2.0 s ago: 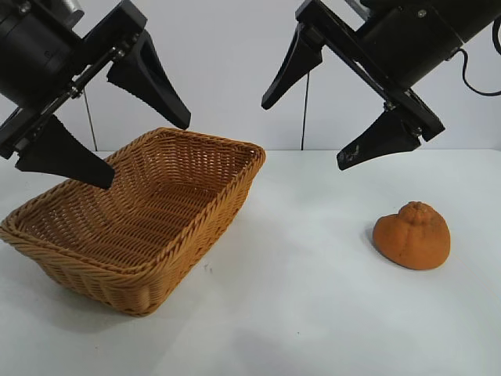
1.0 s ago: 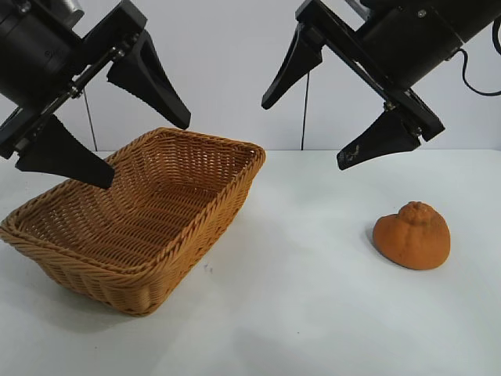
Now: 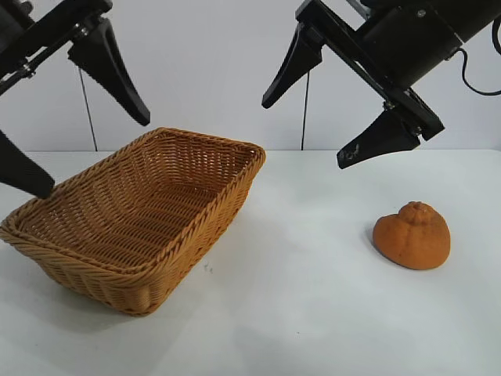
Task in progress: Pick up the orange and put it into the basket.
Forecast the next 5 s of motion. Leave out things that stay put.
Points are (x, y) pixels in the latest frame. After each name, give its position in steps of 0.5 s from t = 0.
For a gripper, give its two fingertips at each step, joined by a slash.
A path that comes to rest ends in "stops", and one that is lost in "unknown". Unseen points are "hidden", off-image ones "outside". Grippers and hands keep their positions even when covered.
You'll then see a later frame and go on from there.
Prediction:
brown wicker basket: (136, 219) (136, 219) (136, 219) (140, 220) (168, 222) (163, 201) (181, 200) (183, 207) (203, 205) (205, 236) (205, 240)
robot's left gripper: (74, 186)/(137, 143) (26, 240)/(89, 191) (38, 292)/(94, 249) (53, 310)/(84, 285) (71, 292)/(78, 286) (70, 227)/(77, 222) (76, 212)/(84, 209) (82, 212)/(88, 210) (101, 207)/(108, 206) (107, 250)/(114, 248) (86, 252)/(133, 241)

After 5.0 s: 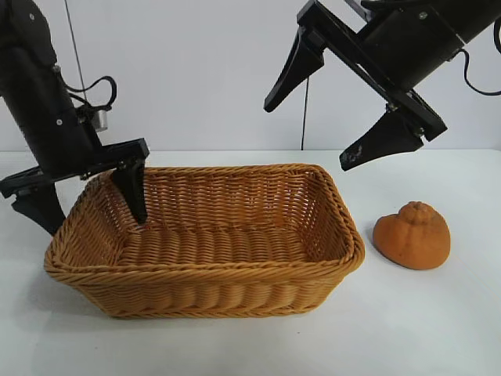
robot's left gripper: (86, 248)/(134, 237) (44, 159)/(95, 154) outside/(22, 155) outside outside stops
robot's right gripper: (281, 129)/(328, 163) (281, 129)/(328, 164) (281, 129)/(328, 164) (281, 129)/(328, 164) (281, 132)/(328, 167) (281, 133)/(328, 168) (307, 134)/(358, 158) (380, 133)/(436, 147) (417, 157)/(473, 171) (394, 230)/(445, 243) (411, 246)/(420, 248)

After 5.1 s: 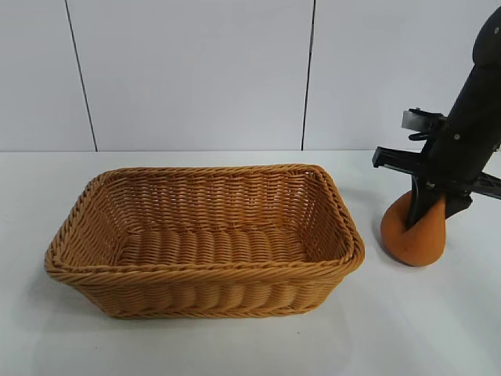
orange with knobbly top: (414, 228) (419, 142) (307, 126) (221, 163) (218, 229) (224, 238) stops
robot's right gripper: (414, 242)/(417, 243) (418, 154)/(422, 155) (298, 129)/(302, 130) (216, 164)/(220, 166) (215, 238)/(219, 239) (188, 222)/(238, 231) (224, 173)/(277, 170) (284, 147)/(333, 144) (426, 130)/(476, 131) (468, 178)/outside outside

